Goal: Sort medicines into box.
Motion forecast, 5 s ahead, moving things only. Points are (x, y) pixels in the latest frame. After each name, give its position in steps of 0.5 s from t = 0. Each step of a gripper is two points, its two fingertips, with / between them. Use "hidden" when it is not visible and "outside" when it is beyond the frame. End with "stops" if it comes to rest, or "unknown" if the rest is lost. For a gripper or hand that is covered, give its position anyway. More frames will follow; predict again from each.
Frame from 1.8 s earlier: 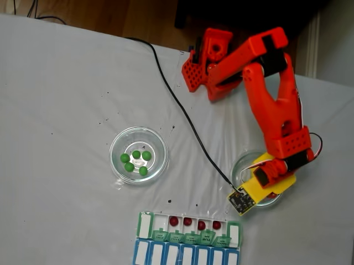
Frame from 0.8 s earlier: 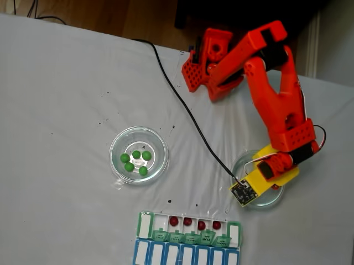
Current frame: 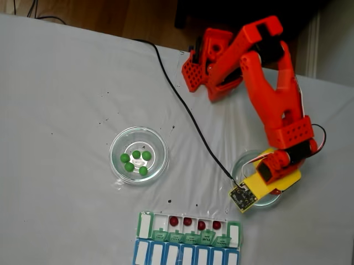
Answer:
robot gripper: (272, 193)/(267, 189) (262, 199)/(257, 196) (254, 206)/(249, 203) (226, 214)/(220, 212) (175, 220)/(169, 217) (167, 220)/(161, 218) (161, 227)/(155, 224) (161, 233)/(155, 230) (164, 236)/(157, 233) (162, 240)/(155, 237) (163, 241)/(155, 237)

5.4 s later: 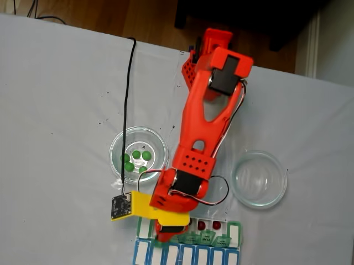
robot gripper: (164, 241)/(155, 238) (167, 217)/(160, 214) (171, 194)/(164, 190) (157, 174)/(151, 171) (139, 159)/(134, 156) (138, 161)/(133, 158) (140, 163)/(135, 160) (140, 165)/(134, 162) (141, 166)/(134, 163) (146, 167)/(136, 164) (151, 168)/(137, 165)

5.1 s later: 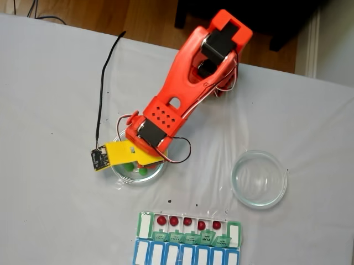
robot gripper: (152, 168)/(138, 166) (151, 168)/(138, 167) (150, 168)/(138, 166) (149, 168)/(139, 165) (149, 167)/(141, 163) (149, 166)/(141, 162) (149, 163)/(141, 159) (146, 160)/(138, 155) (138, 163)/(132, 159) (129, 160)/(121, 156) (128, 160)/(120, 157)

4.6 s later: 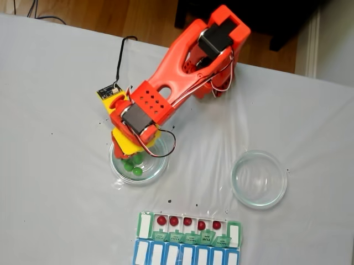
robot gripper: (127, 158)/(118, 155) (129, 160)/(121, 157) (131, 162)/(123, 159) (132, 164)/(125, 161) (132, 165)/(125, 161) (132, 167)/(126, 163) (132, 167)/(126, 163) (133, 167)/(127, 163) (134, 168)/(131, 164) stops

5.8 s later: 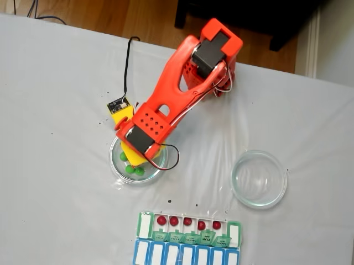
robot gripper: (135, 168)/(131, 164) (135, 169)/(131, 165) (135, 174)/(131, 170) (135, 180)/(130, 176) (151, 195)/(147, 191) (193, 222)/(189, 219) (227, 235)/(221, 232) (226, 244)/(221, 241) (227, 252)/(222, 249) (227, 255)/(221, 252) (223, 252)/(217, 248)

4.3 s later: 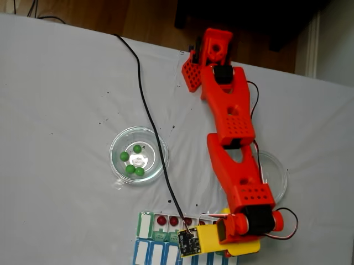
robot gripper: (228, 257)/(223, 253) (225, 253)/(219, 250) (221, 250)/(215, 246) (217, 232)/(211, 230) (194, 200)/(189, 196) (144, 161)/(138, 158) (135, 160)/(130, 157) (142, 160)/(133, 157) (141, 161)/(130, 160) (140, 163)/(129, 161) (141, 165)/(129, 162)

